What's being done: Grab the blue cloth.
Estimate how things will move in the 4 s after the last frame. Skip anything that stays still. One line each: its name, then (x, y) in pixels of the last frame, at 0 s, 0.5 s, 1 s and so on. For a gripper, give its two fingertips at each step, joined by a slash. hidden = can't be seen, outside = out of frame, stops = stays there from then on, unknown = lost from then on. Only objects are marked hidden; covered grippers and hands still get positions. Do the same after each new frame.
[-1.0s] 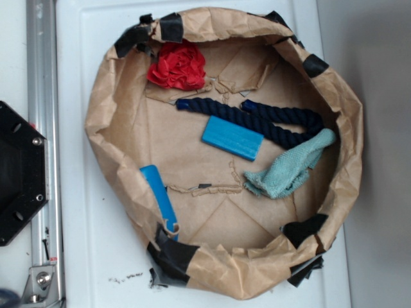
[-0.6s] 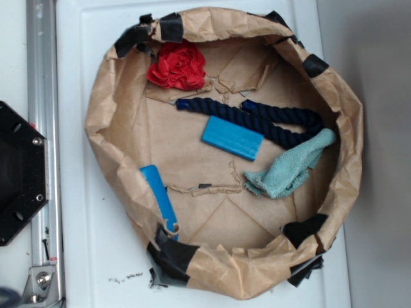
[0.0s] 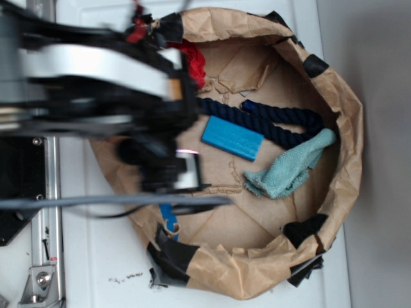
light blue cloth: (290, 166) (290, 166) (288, 166) (294, 164) (301, 163) (301, 163) (303, 164) (302, 137) (247, 74)
black robot gripper: (170, 87)/(164, 135) (250, 129)/(233, 172) (286, 151)/(270, 196) (283, 141)/(268, 186) (279, 132)/(266, 176) (281, 140)/(268, 180) (284, 158)/(280, 172) (279, 135)/(276, 149) (225, 83)/(222, 99)

